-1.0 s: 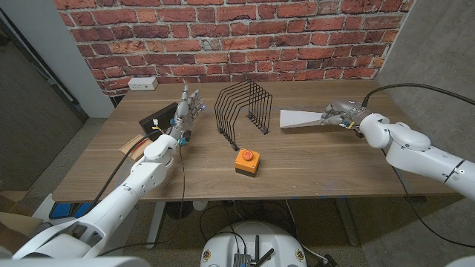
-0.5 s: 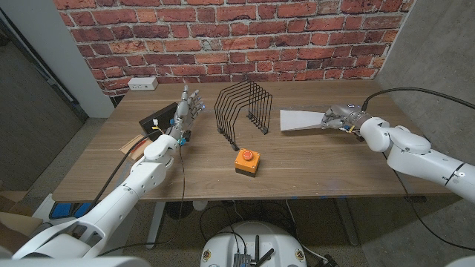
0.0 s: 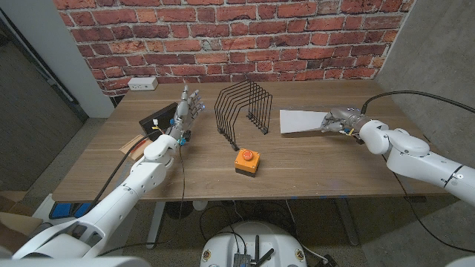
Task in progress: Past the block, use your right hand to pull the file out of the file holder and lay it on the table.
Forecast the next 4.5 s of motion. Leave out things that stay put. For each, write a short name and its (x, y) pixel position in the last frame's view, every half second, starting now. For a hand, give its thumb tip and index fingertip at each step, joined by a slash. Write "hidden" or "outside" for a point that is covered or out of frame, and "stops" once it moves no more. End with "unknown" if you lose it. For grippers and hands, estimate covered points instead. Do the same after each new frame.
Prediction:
right hand: (322, 131)/(322, 126) (323, 133)/(322, 128) (323, 135)/(322, 128) (323, 137)/(321, 126) (321, 136)/(322, 123) (319, 131)/(322, 117) (317, 123)/(321, 109) (312, 113)/(318, 103) (310, 106)/(316, 98) (309, 99)/(315, 92)

